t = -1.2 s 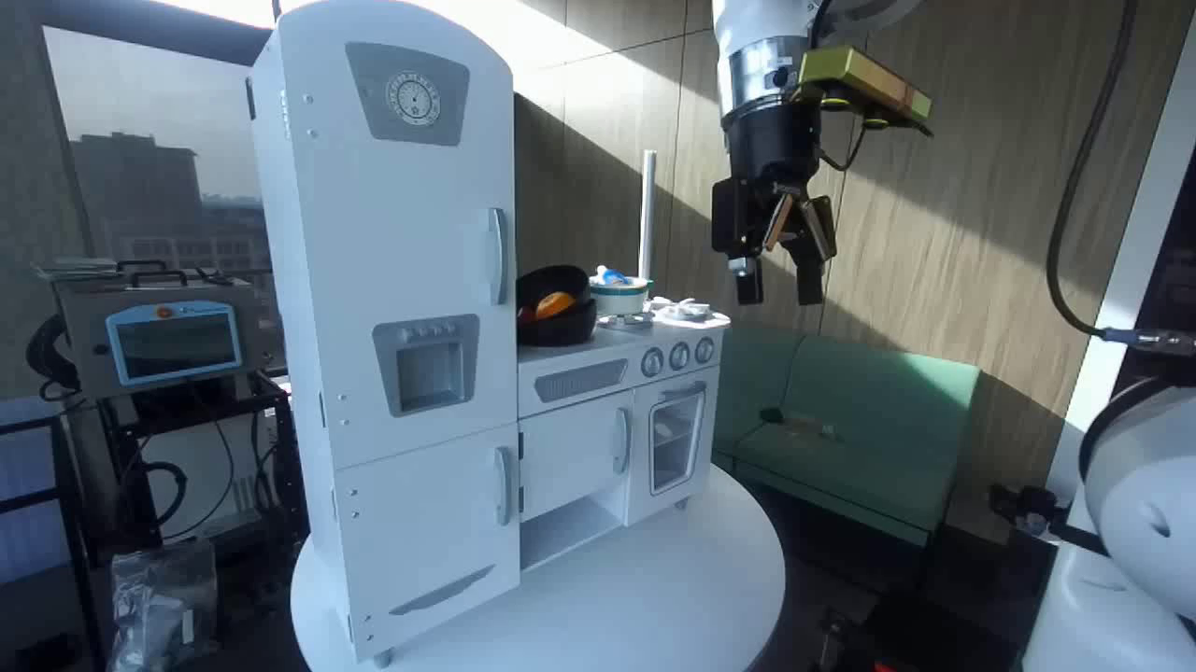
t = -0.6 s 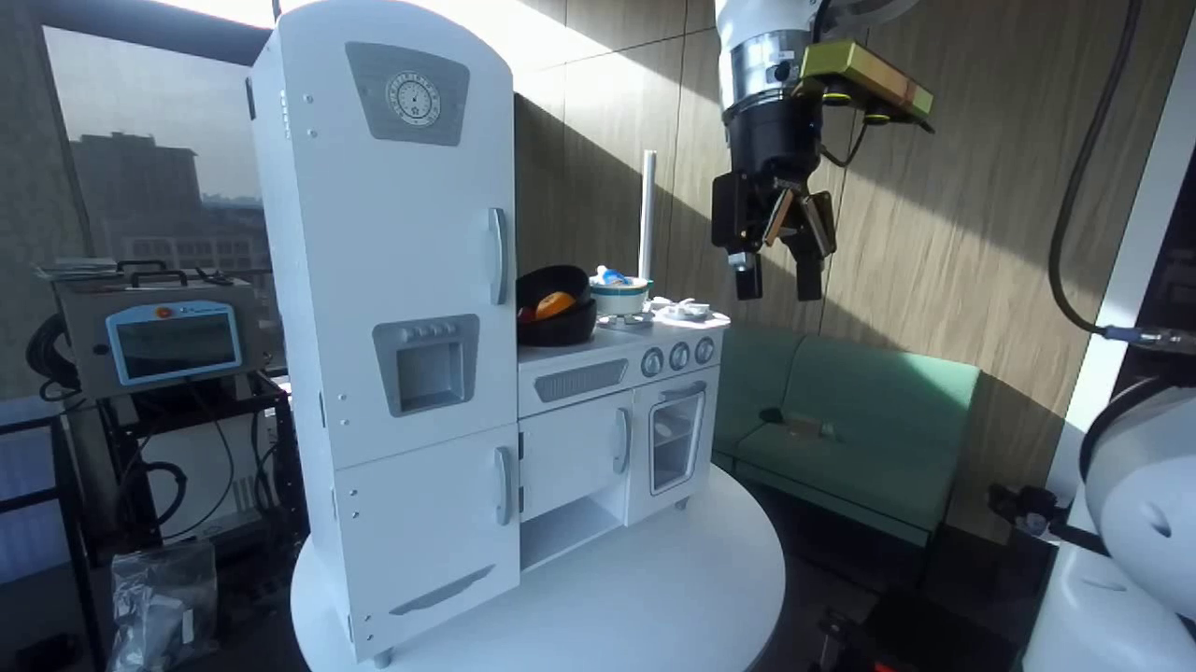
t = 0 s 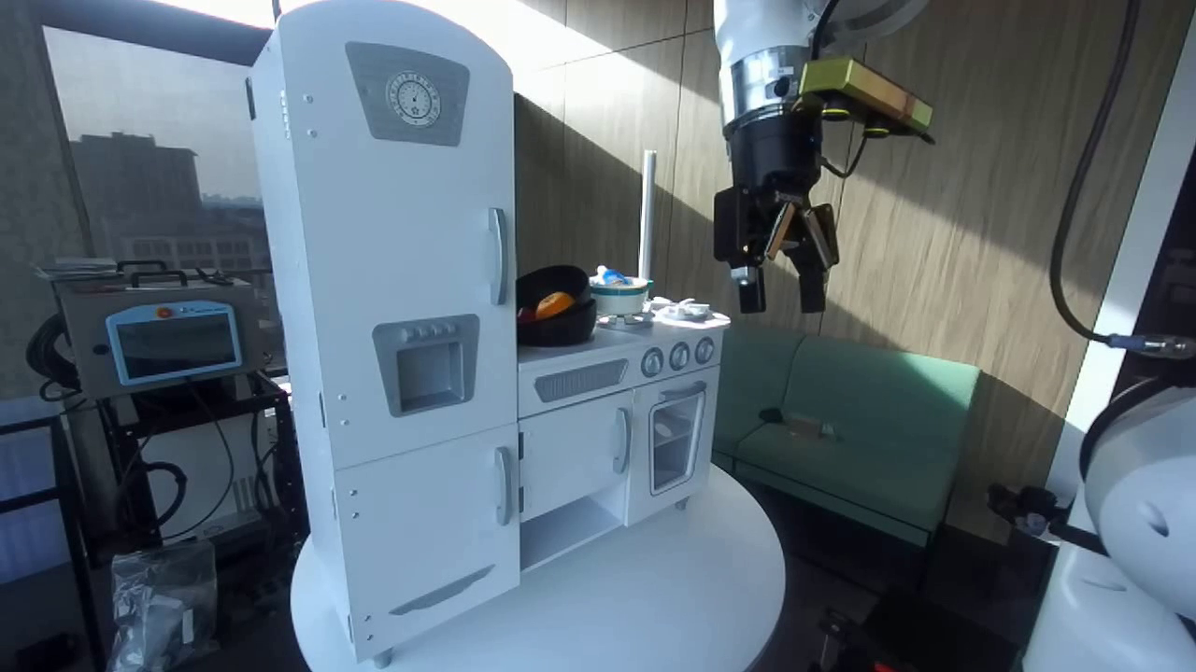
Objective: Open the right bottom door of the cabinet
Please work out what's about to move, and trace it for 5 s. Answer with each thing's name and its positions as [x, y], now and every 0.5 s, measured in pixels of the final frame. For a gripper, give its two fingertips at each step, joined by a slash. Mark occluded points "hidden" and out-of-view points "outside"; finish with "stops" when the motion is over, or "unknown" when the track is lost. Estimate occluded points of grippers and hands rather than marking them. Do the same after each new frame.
gripper: [812, 312]/[757, 314] [814, 424]/[757, 435] [793, 437]/[731, 438] [804, 460]/[742, 450] [778, 459]/[726, 432] [738, 431]/[697, 402] [727, 413]/[693, 384] [710, 421]/[679, 390] stops

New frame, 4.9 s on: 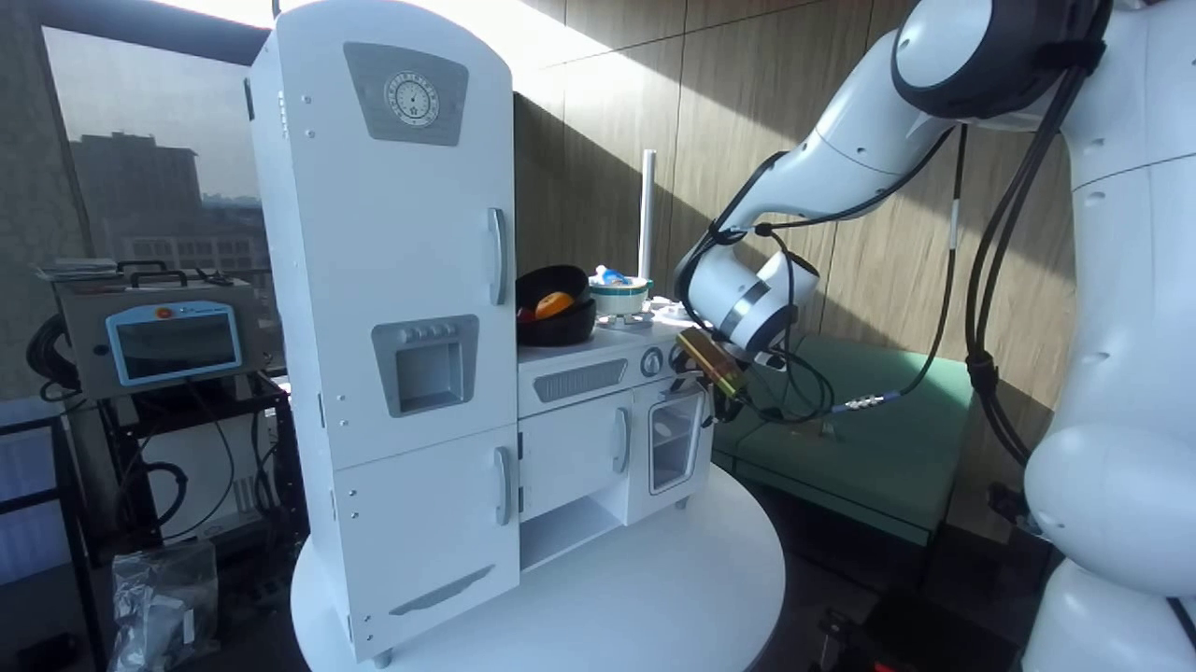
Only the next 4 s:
white oven door with window: [673, 442] [683, 449] [712, 456] [746, 452] [768, 441] [769, 435] [765, 445] [754, 452] [746, 457]
gripper: [705, 426]/[675, 393] [712, 427]/[681, 395] [759, 440]/[721, 411] [818, 424]/[773, 404] [833, 368]/[789, 355] [784, 372]/[737, 363] [749, 433]/[698, 422] [708, 457]/[656, 436] [713, 459]/[662, 432]

